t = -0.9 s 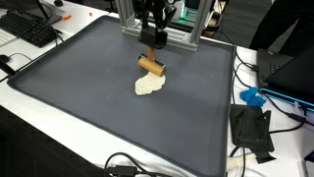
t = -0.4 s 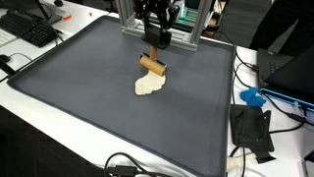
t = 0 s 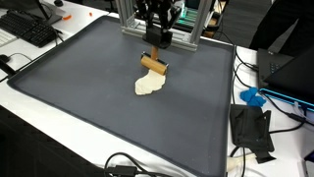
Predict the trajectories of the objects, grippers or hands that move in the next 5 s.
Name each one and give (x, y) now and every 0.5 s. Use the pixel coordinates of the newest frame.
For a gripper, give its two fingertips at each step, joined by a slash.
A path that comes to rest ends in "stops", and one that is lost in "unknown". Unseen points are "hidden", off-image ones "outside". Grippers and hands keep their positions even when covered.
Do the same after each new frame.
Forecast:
wooden dough roller: (154, 61) (156, 61) (158, 60) (158, 58) (158, 52) (164, 31) (173, 18) (181, 6) (183, 4) (183, 5) (182, 7)
black robot gripper: (149, 33)/(165, 38) (151, 32)/(167, 37) (153, 32)/(169, 37) (153, 30)/(169, 35) (152, 21)/(168, 26) outside outside outside outside outside outside

